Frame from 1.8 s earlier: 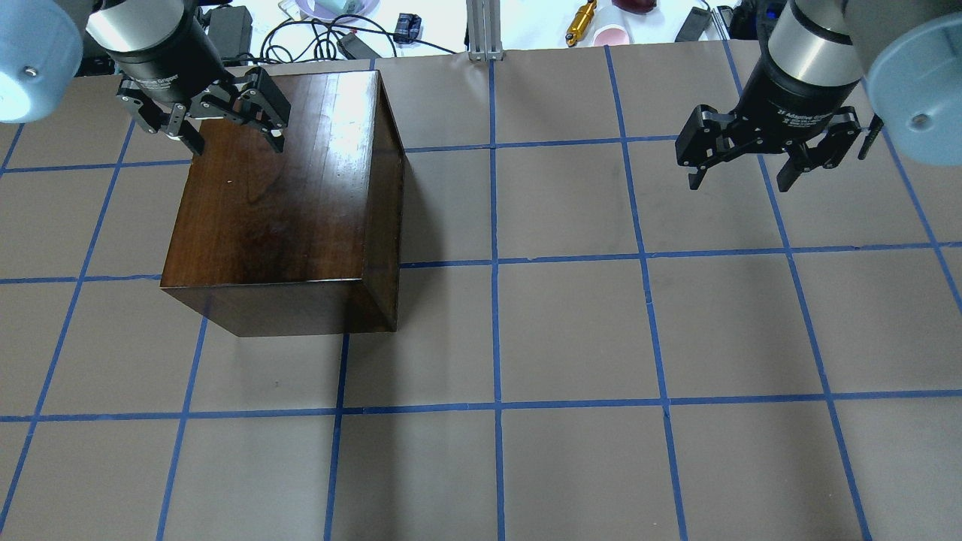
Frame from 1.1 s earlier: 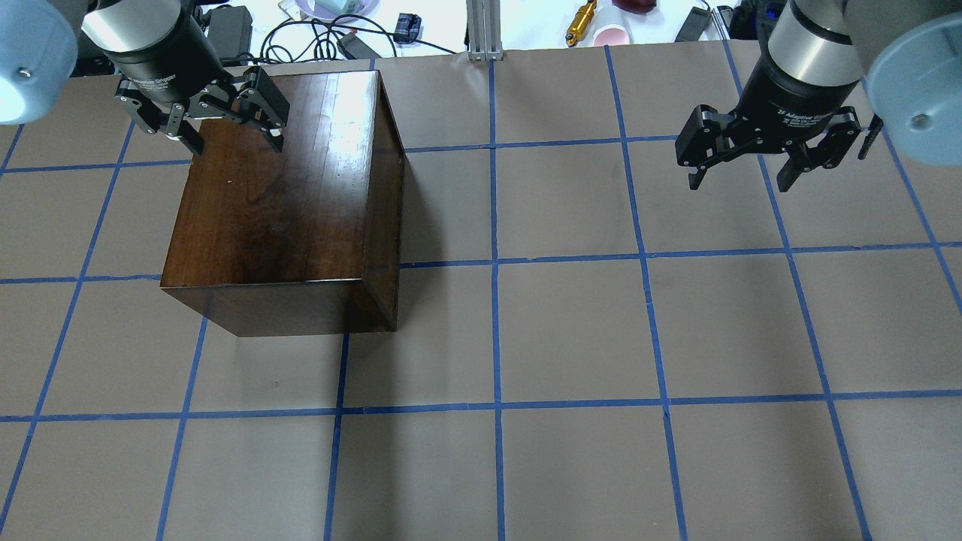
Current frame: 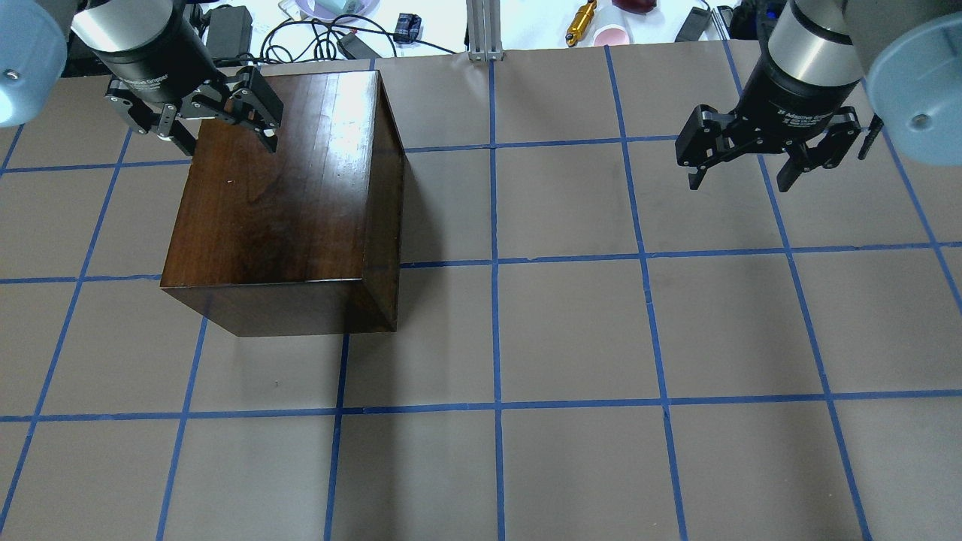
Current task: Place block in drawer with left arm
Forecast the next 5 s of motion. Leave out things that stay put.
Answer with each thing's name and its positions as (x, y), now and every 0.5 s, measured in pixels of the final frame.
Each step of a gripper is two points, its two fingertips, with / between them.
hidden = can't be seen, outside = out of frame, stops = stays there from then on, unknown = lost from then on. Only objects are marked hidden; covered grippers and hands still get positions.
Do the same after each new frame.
robot's left gripper: (198, 149)/(274, 146) (189, 146)/(265, 141) (146, 149)/(217, 143) (83, 161)/(148, 150) (74, 173)/(134, 161) (110, 182)/(160, 169) (150, 194)/(190, 179) (168, 205)/(206, 191) (174, 208)/(208, 195) (166, 209)/(198, 198) (140, 211)/(172, 198)

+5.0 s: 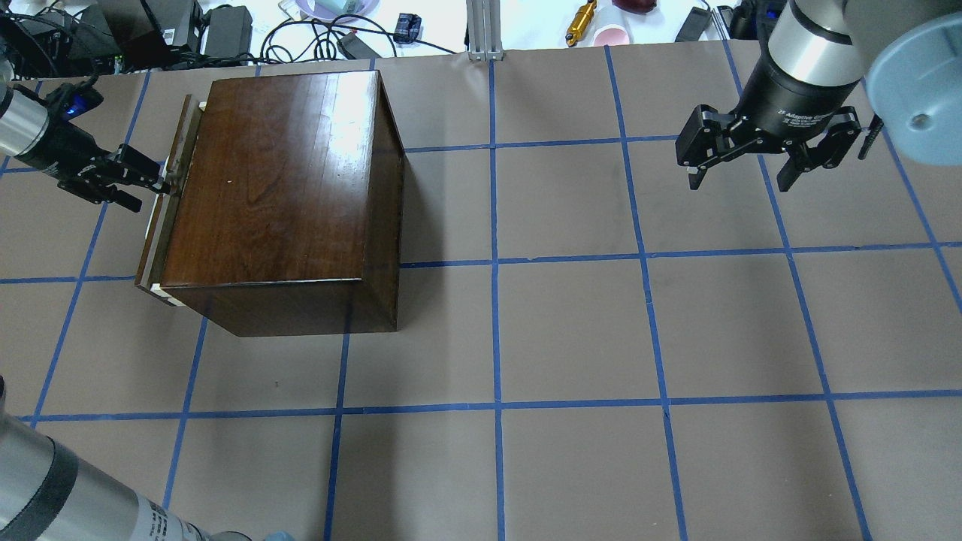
wooden drawer: (201, 201) (180, 203) (170, 204) (163, 206) stops
robot's left gripper: (139, 211)/(171, 199) (120, 213)/(153, 201) (108, 210)/(142, 199) (98, 215)/(132, 204) (91, 215)/(126, 205) (87, 216)/(123, 206) (85, 214)/(121, 205) (83, 213)/(120, 204) (81, 211)/(118, 201) (63, 207)/(106, 197) (8, 198)/(57, 190)

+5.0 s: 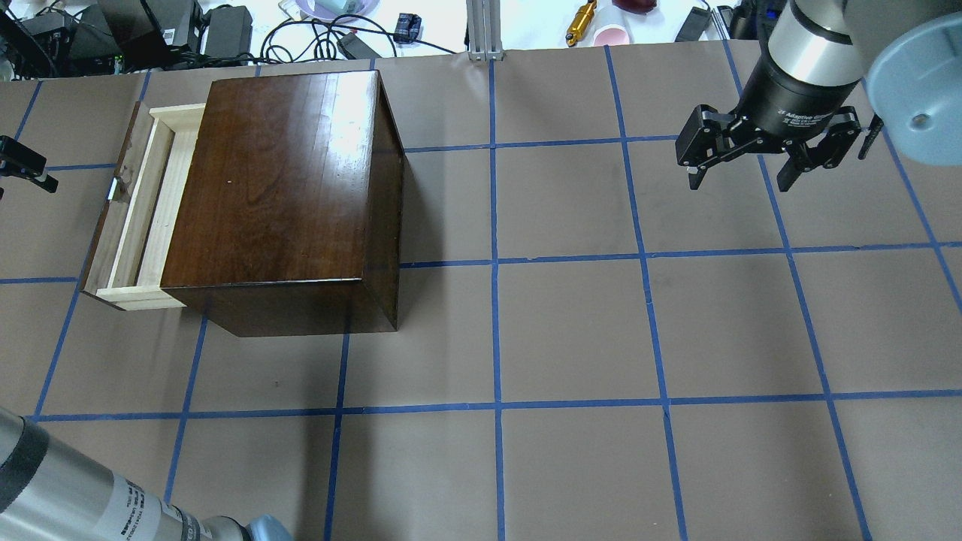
yellow block: hidden hidden hidden hidden hidden hidden hidden hidden hidden (10, 183) (75, 178)
robot's left gripper: (6, 198)/(56, 190) outside/(12, 208) outside outside outside outside outside outside outside outside (65, 173)/(102, 169)

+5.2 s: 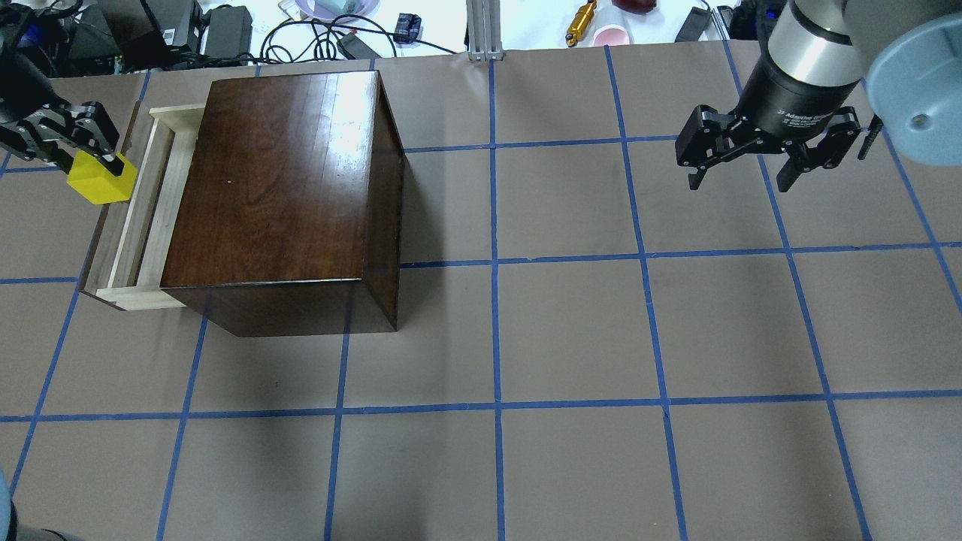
yellow block: (102, 176) (132, 189) (151, 203) (158, 206) stops
robot's left gripper: (85, 176)/(121, 172) (119, 189)/(153, 185) (146, 205)/(177, 202) (135, 200)/(181, 196) (103, 179)/(164, 176) (74, 173)/(145, 170) (61, 166)/(139, 164) (102, 157)/(179, 149) (166, 156)/(245, 146) (196, 177)/(277, 172) (193, 194)/(276, 186)

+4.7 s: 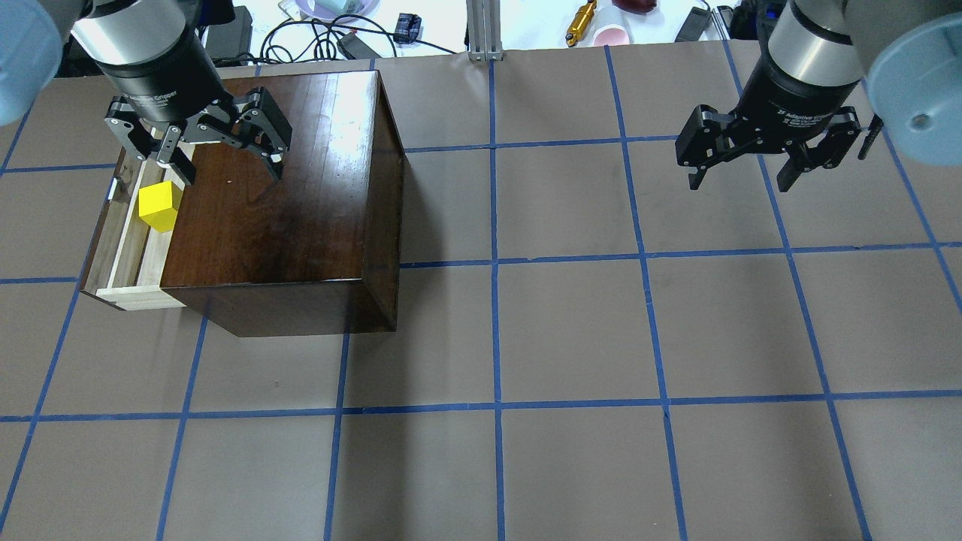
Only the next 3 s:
robot's left gripper: (196, 187)/(278, 182) (194, 198)/(278, 186) (207, 187)/(287, 176) (209, 174)/(288, 163) stops

